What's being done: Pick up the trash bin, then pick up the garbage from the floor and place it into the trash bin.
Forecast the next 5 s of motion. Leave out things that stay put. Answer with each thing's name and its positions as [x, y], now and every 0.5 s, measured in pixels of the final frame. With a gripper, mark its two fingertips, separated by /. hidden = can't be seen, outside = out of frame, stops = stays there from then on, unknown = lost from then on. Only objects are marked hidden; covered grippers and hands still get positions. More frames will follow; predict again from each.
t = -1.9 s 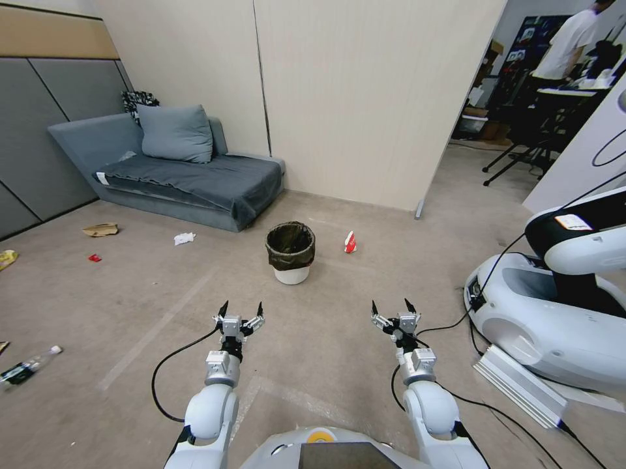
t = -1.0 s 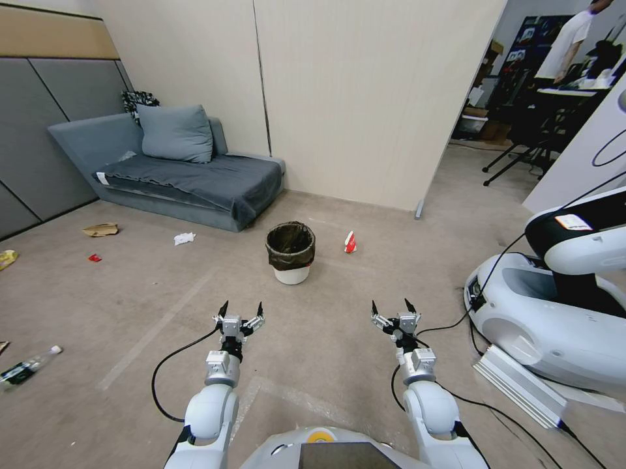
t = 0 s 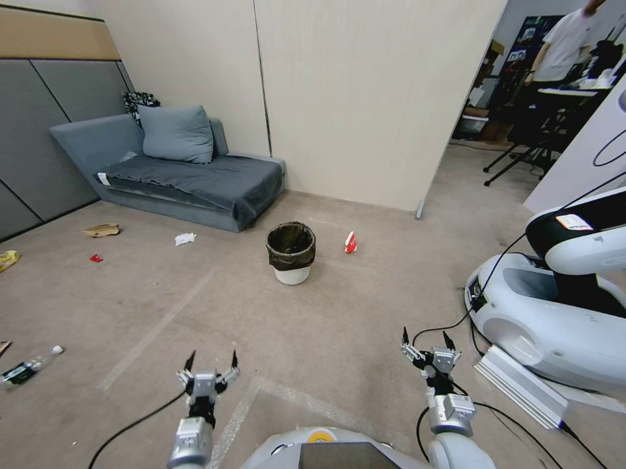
white trash bin with black liner: [291, 252] [291, 252] [291, 252] [291, 252] [291, 254] [290, 262] [290, 272] [290, 281] [288, 294] [287, 308] [285, 325]
red and white wrapper: [350, 243] [350, 243] [350, 243] [350, 243] [351, 245] [353, 251] [355, 258] [357, 266] [359, 275] [362, 286] [365, 298]
robot's left gripper: [199, 355]/[237, 355] [199, 357]/[237, 357] [198, 349]/[236, 348] [198, 342]/[236, 341] [198, 343]/[237, 343] [201, 346]/[238, 346] stops
robot's right gripper: [441, 334]/[403, 329] [437, 333]/[400, 330] [425, 328]/[390, 327] [424, 325]/[388, 324] [426, 328]/[390, 326] stops

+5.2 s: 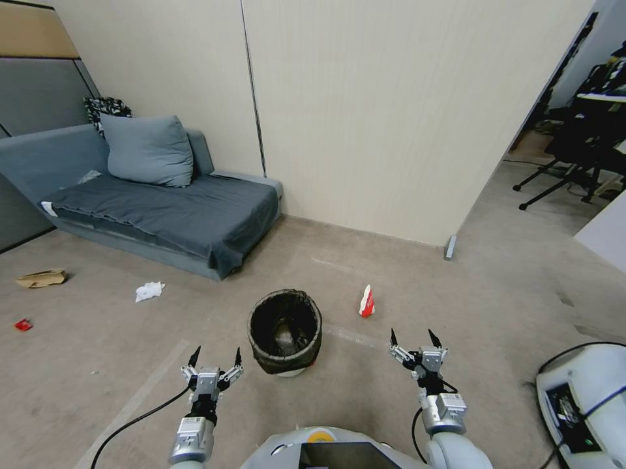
white trash bin with black liner: [285, 332] [283, 349] stops
red and white wrapper: [367, 303] [370, 314] stops
robot's left gripper: [202, 349]/[240, 349] [203, 349]/[240, 350] [213, 345]/[248, 348] [222, 328]/[253, 332] [224, 319]/[255, 322] [230, 317]/[259, 319] [231, 314]/[259, 317] [237, 315]/[264, 318] [237, 318]/[264, 321] [240, 322]/[267, 326] [242, 325]/[270, 329]
robot's right gripper: [427, 332]/[391, 331] [426, 331]/[390, 331] [430, 338]/[394, 334] [422, 343]/[389, 341] [421, 346]/[387, 344] [417, 342]/[384, 342] [413, 341]/[380, 341] stops

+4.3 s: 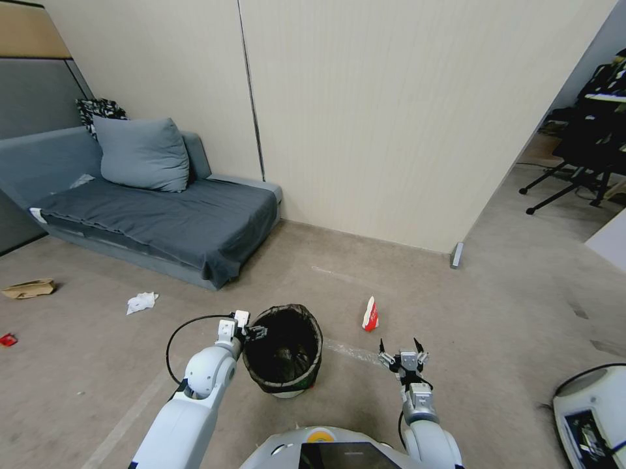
white trash bin with black liner: [283, 350] [282, 350] [281, 350] [280, 349] [284, 348] [287, 346] [291, 340] [295, 339] [271, 342] [260, 345] [263, 350]
robot's left gripper: [239, 321]/[266, 324] [241, 323]/[269, 327] [244, 326]/[271, 331] [247, 327]/[270, 330] [256, 326]/[264, 328] [260, 326]/[263, 327] [262, 320]/[263, 321] [263, 318]/[263, 318] [232, 328]/[233, 328] [225, 327]/[225, 327] [229, 332]/[230, 333]
robot's right gripper: [413, 340]/[380, 341] [410, 340]/[378, 341] [408, 341]/[376, 342] [407, 340]/[376, 341] [407, 339]/[375, 340] [408, 339]/[377, 340] [418, 328]/[385, 327] [429, 315]/[393, 313] [435, 314]/[398, 312] [436, 310]/[398, 308] [438, 306]/[400, 305]

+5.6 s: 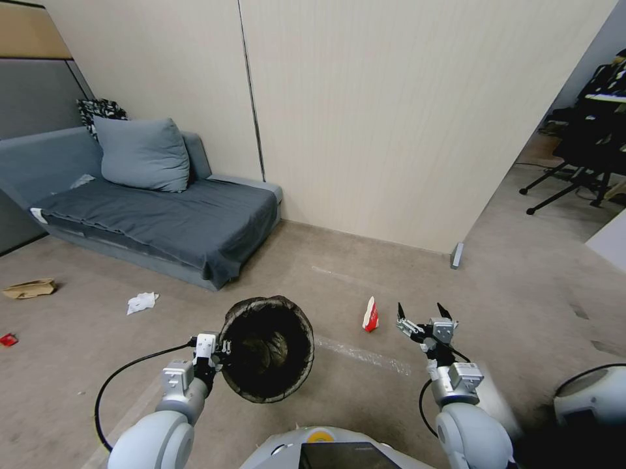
white trash bin with black liner: [267, 349] [269, 342] [267, 341] [264, 341] [262, 339] [263, 338] [267, 337] stops
red and white wrapper: [371, 316] [371, 320] [374, 327] [375, 334] [377, 341] stops
robot's left gripper: [232, 330]/[233, 330] [233, 323]/[234, 324] [231, 323]/[232, 323] [229, 322]/[230, 322] [227, 321]/[227, 321] [225, 319]/[225, 319] [232, 316]/[233, 316] stops
robot's right gripper: [436, 305]/[398, 305] [434, 302]/[396, 302] [432, 306]/[395, 305] [431, 305]/[393, 305] [430, 305]/[393, 304] [427, 308]/[391, 307] [406, 321]/[378, 319] [392, 335]/[367, 332] [384, 340]/[361, 334] [390, 341]/[366, 335] [386, 346]/[370, 341]

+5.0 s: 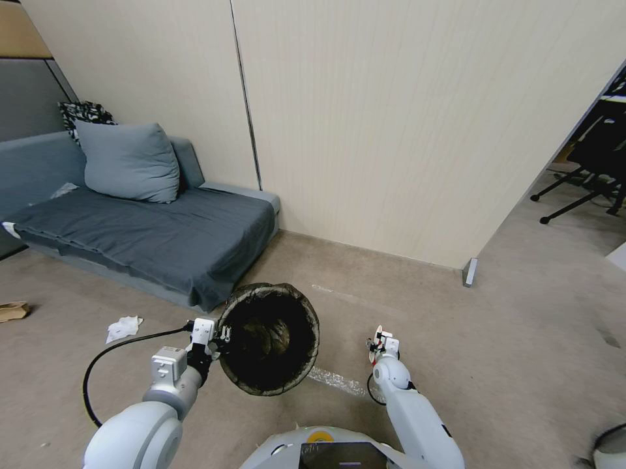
red and white wrapper: [379, 346] [379, 348] [384, 336] [381, 302] [356, 285] [323, 299] [291, 313] [271, 329] [271, 348] [268, 348] [264, 349]
robot's right gripper: [386, 346]/[370, 341] [381, 347]/[378, 346] [385, 338]/[385, 338] [386, 288]/[386, 288] [333, 267]/[333, 267] [276, 291]/[276, 291] [265, 313]/[264, 314] [270, 312]/[263, 318] [279, 307]/[257, 326] [295, 289]/[265, 311] [371, 265]/[339, 278]

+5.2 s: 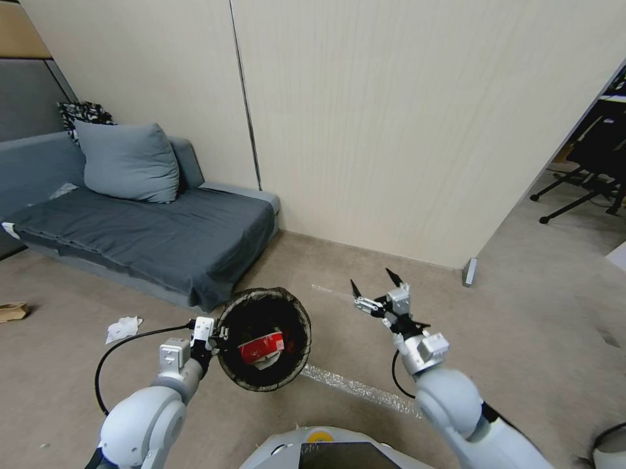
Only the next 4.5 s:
white trash bin with black liner: [264, 339] [259, 340] [251, 338] stops
red and white wrapper: [262, 350] [257, 351] [250, 349] stops
robot's left gripper: [230, 319]/[231, 319] [225, 320]/[225, 320] [217, 319]/[218, 319] [217, 322]/[218, 322] stops
robot's right gripper: [387, 271]/[353, 282] [410, 284]/[374, 287] [429, 304]/[391, 306] [439, 307]/[401, 309] [437, 307]/[399, 309] [434, 306]/[396, 308] [431, 306]/[394, 307] [427, 305]/[390, 306] stops

